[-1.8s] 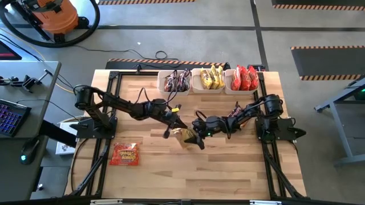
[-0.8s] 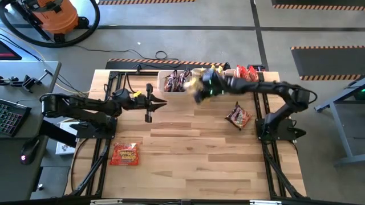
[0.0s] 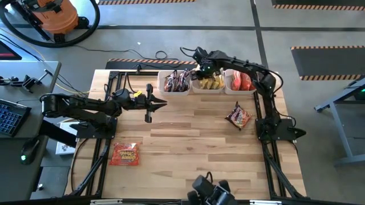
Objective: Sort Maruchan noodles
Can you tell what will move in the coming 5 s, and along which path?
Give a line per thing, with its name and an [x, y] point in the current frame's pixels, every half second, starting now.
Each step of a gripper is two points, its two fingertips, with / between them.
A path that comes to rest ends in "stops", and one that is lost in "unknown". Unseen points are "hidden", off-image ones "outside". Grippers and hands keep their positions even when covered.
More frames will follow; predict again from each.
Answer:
dark purple noodle packet: [239, 116] [239, 116] [239, 116] [239, 116] [239, 116] [239, 116] [239, 116] [215, 124] [216, 125] [206, 124] [200, 128]
robot's left gripper: [167, 102]/[167, 104] [167, 102]/[167, 104] [168, 103]/[168, 104] [168, 103]/[168, 104] [168, 104]/[168, 105] [169, 111]/[169, 112] [179, 114]/[179, 116] stops
robot's right gripper: [199, 79]/[202, 79] [198, 81]/[203, 79] [201, 72]/[207, 69] [201, 74]/[202, 74] [203, 73]/[204, 73] [218, 106]/[218, 106] [246, 118]/[246, 118] [220, 119]/[220, 119] [227, 123]/[227, 123] [203, 113]/[203, 113] [190, 127]/[190, 127]

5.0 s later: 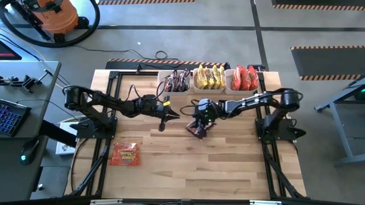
dark purple noodle packet: [200, 128] [199, 127] [193, 123] [192, 123] [192, 123] [191, 121] [189, 119] [187, 118] [182, 116] [173, 91] [166, 82]
robot's left gripper: [180, 116]/[180, 118] [183, 118]/[183, 119] [188, 123]/[188, 125] [186, 126]/[186, 127] [185, 126]/[185, 127] [184, 125]/[184, 126] [184, 125]/[184, 126] [184, 125]/[184, 126] [176, 115]/[176, 117] [156, 86]/[156, 87] [144, 80]/[146, 81]
robot's right gripper: [190, 127]/[190, 127] [217, 124]/[217, 124] [206, 116]/[206, 116] [205, 120]/[205, 119] [201, 126]/[205, 123] [191, 127]/[196, 127] [189, 121]/[195, 120] [190, 120]/[193, 119] [186, 120]/[188, 119] [176, 94]/[178, 93] [168, 80]/[170, 80]

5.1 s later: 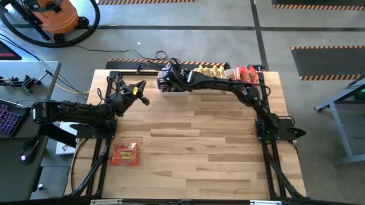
robot's right gripper: [168, 78]/[170, 78] [169, 80]/[171, 79] [163, 78]/[169, 77] [164, 78]/[168, 77] [160, 74]/[168, 72] [162, 77]/[166, 76] [164, 73]/[166, 72] [164, 73]/[166, 73] [162, 79]/[167, 77] [164, 79]/[166, 78] [163, 81]/[165, 81]

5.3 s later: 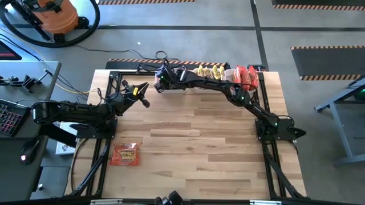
red noodle packet: [125, 154] [125, 154] [125, 154] [125, 154] [125, 154] [131, 149] [148, 136] [158, 125] [161, 123] [168, 120] [169, 120]
robot's left gripper: [148, 83]/[149, 84] [148, 83]/[149, 84] [151, 86]/[152, 87] [157, 99]/[157, 100] [159, 126]/[159, 127] [127, 152]/[127, 153] [144, 150]/[144, 151] [170, 121]/[170, 122] [144, 125]/[145, 125] [159, 129]/[160, 130] [160, 123]/[160, 124]
robot's right gripper: [163, 81]/[167, 78] [166, 81]/[166, 81] [163, 85]/[163, 85] [163, 95]/[163, 95] [185, 99]/[185, 99] [189, 99]/[189, 99] [189, 99]/[189, 99] [189, 99]/[189, 99] [190, 106]/[190, 106] [187, 115]/[189, 112] [185, 114]/[188, 110]

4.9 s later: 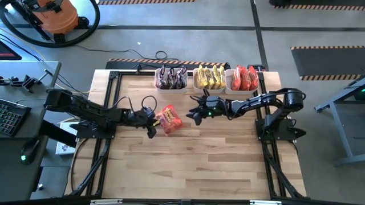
red noodle packet: [169, 120] [170, 120] [171, 120] [171, 121] [170, 120] [170, 118] [169, 117] [170, 113] [177, 106] [176, 106] [178, 109]
robot's left gripper: [160, 123]/[161, 124] [162, 126]/[162, 127] [163, 126]/[163, 127] [163, 125]/[163, 126] [163, 124]/[164, 125] [162, 122]/[162, 123] [160, 114]/[160, 115] [159, 104]/[160, 105] [159, 102]/[159, 103] [161, 107]/[161, 108] [166, 110]/[167, 111]
robot's right gripper: [186, 115]/[189, 111] [180, 118]/[183, 115] [172, 119]/[175, 115] [170, 121]/[173, 119] [170, 121]/[172, 119] [170, 120]/[171, 119] [170, 117]/[171, 116] [171, 113]/[171, 112] [178, 101]/[178, 101] [181, 108]/[183, 105] [181, 121]/[181, 121]

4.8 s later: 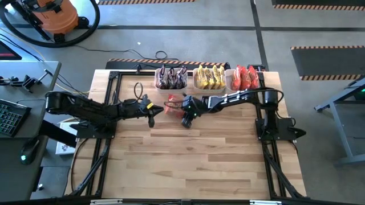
red noodle packet: [176, 106] [178, 110] [180, 112] [182, 113] [182, 113] [181, 114] [180, 116] [190, 101] [220, 83] [236, 78] [234, 80]
robot's left gripper: [164, 108]/[164, 109] [172, 114]/[173, 115] [176, 117]/[176, 118] [175, 119]/[175, 120] [175, 119]/[175, 120] [175, 119]/[176, 120] [172, 119]/[172, 121] [164, 113]/[164, 114] stops
robot's right gripper: [182, 117]/[183, 116] [179, 125]/[179, 124] [184, 111]/[187, 106] [184, 110]/[188, 107] [180, 114]/[184, 111] [180, 117]/[182, 114] [180, 116]/[181, 115] [184, 107]/[184, 106] [234, 80]/[237, 79] [237, 74]/[239, 73] [233, 75]/[235, 75]

